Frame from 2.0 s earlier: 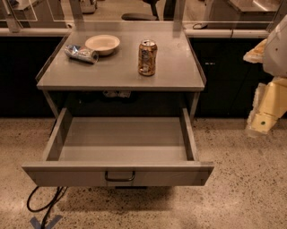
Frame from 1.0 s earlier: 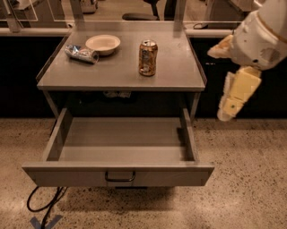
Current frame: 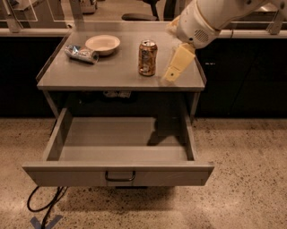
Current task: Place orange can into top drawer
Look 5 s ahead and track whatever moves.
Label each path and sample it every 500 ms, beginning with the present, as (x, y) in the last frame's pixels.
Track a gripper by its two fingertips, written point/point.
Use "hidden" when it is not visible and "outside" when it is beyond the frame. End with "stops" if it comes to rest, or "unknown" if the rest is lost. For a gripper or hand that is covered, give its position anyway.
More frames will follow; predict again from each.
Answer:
robot gripper: (164, 83)/(167, 29) (171, 78)/(180, 33) (171, 72)/(184, 33) (169, 65)/(185, 31) (159, 64)/(176, 33) (147, 66)/(163, 38) (139, 69)/(152, 43) (138, 68)/(149, 45) (138, 63)/(143, 50) stops

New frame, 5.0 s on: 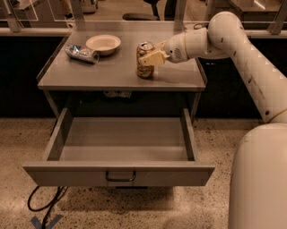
orange can: (145, 60) (154, 67) (168, 80) (172, 97) (161, 103) (149, 111) (139, 120) (137, 120) (131, 124) (127, 128) (125, 128)
robot gripper: (139, 61)/(142, 52) (149, 68)/(152, 57) (163, 82)/(167, 68) (167, 100)/(171, 85) (156, 105)/(160, 91) (142, 114)/(147, 100) (130, 124)/(135, 111) (129, 125)/(134, 111) (124, 129)/(128, 116) (120, 134)/(123, 120) (119, 137)/(120, 121)

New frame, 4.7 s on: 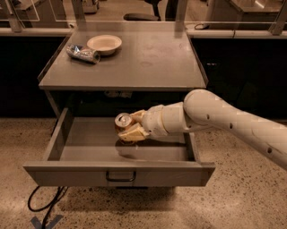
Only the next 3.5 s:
orange can: (126, 129) (125, 128) (119, 129) (114, 132) (113, 136) (115, 138) (116, 140) (117, 141)
robot gripper: (119, 136)/(122, 121) (119, 138)/(120, 121) (114, 138)/(115, 123) (110, 139)/(110, 125) (109, 142)/(109, 127) (112, 146)/(110, 122) (114, 150)/(112, 117) (115, 153)/(113, 114)

